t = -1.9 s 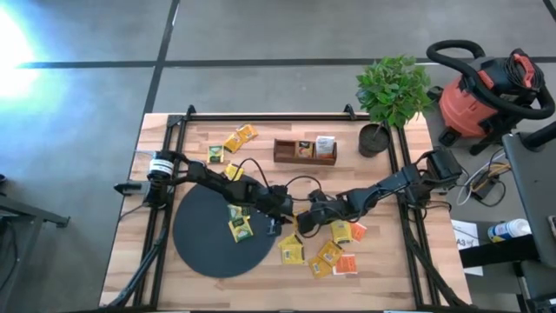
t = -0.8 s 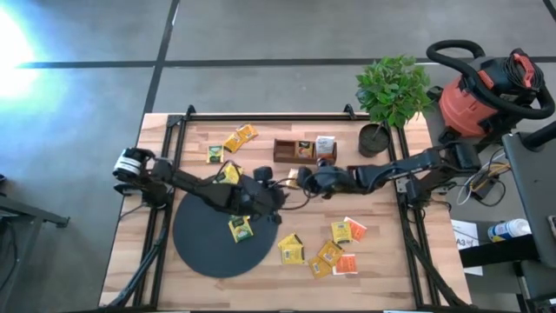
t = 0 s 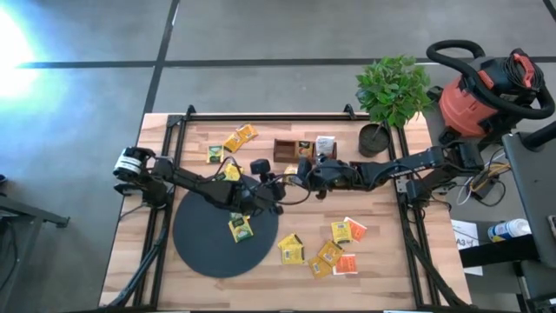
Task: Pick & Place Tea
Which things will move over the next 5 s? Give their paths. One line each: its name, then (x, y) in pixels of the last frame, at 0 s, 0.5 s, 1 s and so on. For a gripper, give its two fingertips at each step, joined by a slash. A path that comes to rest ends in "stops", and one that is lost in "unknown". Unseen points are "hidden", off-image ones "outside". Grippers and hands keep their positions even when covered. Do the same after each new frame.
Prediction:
robot's left gripper: (286, 174)/(287, 179) (287, 177)/(287, 178) (284, 183)/(284, 183) (286, 185)/(286, 185) (290, 179)/(290, 179) (288, 178)/(288, 178) (290, 177)/(290, 177) (285, 167)/(285, 167) (285, 162)/(285, 162) stops
robot's right gripper: (289, 180)/(289, 180) (291, 184)/(291, 184) (299, 182)/(303, 181) (301, 187)/(304, 179) (294, 184)/(295, 173) (294, 182)/(296, 170) (294, 180)/(295, 173) (294, 169)/(294, 169) (295, 162)/(295, 162) (297, 164)/(297, 164) (296, 169)/(298, 159)

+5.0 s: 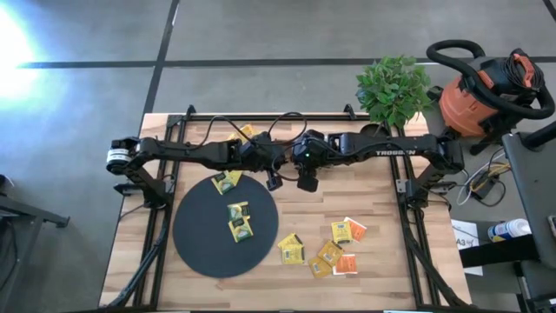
robot's left gripper: (287, 162)/(287, 162) (288, 164)/(288, 164) (291, 165)/(291, 165) (287, 155)/(289, 159) (278, 159)/(281, 165) (277, 161)/(281, 167) (275, 164)/(278, 170) stops
robot's right gripper: (296, 169)/(298, 159) (296, 168)/(297, 158) (299, 164)/(299, 162) (303, 155)/(303, 155) (309, 151)/(309, 151) (309, 150)/(309, 150) (303, 152)/(303, 152) (303, 145)/(303, 145) (302, 144)/(302, 144) (301, 147)/(302, 143) (301, 138)/(302, 132)

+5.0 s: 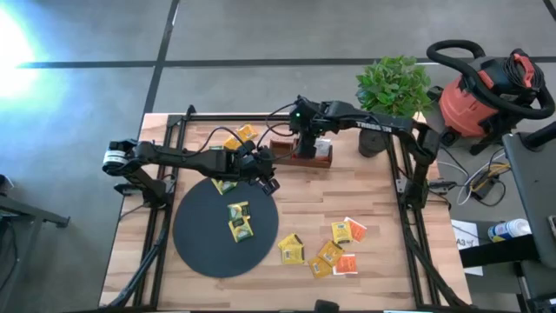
green and yellow tea bag: (239, 211) (239, 211) (239, 211) (239, 211) (241, 213) (243, 213) (245, 213) (252, 217) stops
green and yellow tea bag: (241, 229) (241, 229) (241, 229) (241, 229) (244, 229) (246, 230) (247, 231) (253, 235) stops
green and yellow tea bag: (223, 183) (223, 183) (223, 183) (223, 183) (227, 183) (230, 183) (231, 183) (241, 184) stops
yellow tea bag: (232, 174) hidden (232, 174) (232, 174) (238, 174) (241, 174) (243, 175) (252, 178) (255, 178) stops
round black mat: (226, 225) (226, 225) (226, 225) (226, 225) (229, 225) (231, 225) (233, 226) (240, 228) stops
robot's left gripper: (272, 162)/(275, 168) (255, 169)/(259, 175) (237, 203)/(239, 209) (225, 212)/(229, 216) (229, 211)/(233, 216) (233, 211)/(236, 215) (238, 209)/(241, 214) (245, 214)/(248, 218) (245, 214)/(249, 218) (245, 212)/(249, 216) (247, 210)/(251, 214)
robot's right gripper: (301, 138)/(302, 132) (311, 181)/(311, 175) (297, 208)/(298, 204) (264, 209)/(266, 207) (250, 216)/(253, 214) (252, 216)/(255, 213) (255, 202)/(259, 199) (255, 203)/(259, 200) (263, 206)/(267, 203) (256, 210)/(260, 207) (257, 209)/(259, 208)

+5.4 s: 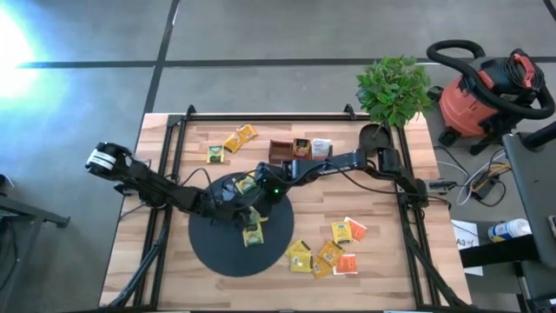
green and yellow tea bag: (255, 216) (262, 187) hidden hidden hidden hidden hidden hidden hidden hidden hidden
robot's left gripper: (248, 208)/(252, 212) (250, 201)/(252, 205) (242, 195)/(244, 199) (242, 194)/(244, 198) (241, 194)/(244, 198) (241, 193)/(244, 196) stops
robot's right gripper: (262, 206)/(262, 206) (268, 186)/(268, 186) (284, 155)/(284, 155) (284, 136)/(284, 136) (284, 140)/(284, 140) (282, 138)/(282, 138) (281, 136)/(281, 136) (286, 138)/(286, 138) (284, 143)/(284, 143) (276, 140)/(276, 140) (273, 139)/(273, 139)

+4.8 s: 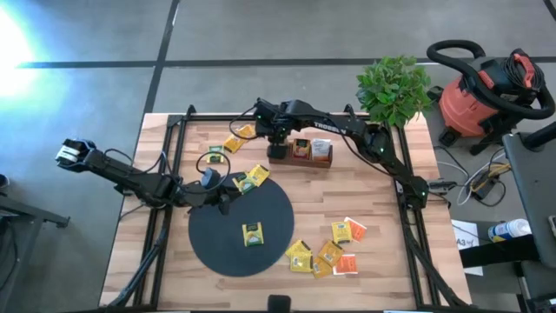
robot's right gripper: (272, 138)/(272, 138) (274, 141)/(274, 141) (268, 137)/(268, 137) (263, 129)/(263, 129) (272, 130)/(272, 130) (268, 135)/(268, 135) (274, 134)/(274, 134) (273, 137)/(273, 137) (273, 136)/(273, 136) (270, 134)/(270, 134) (274, 139)/(274, 139)

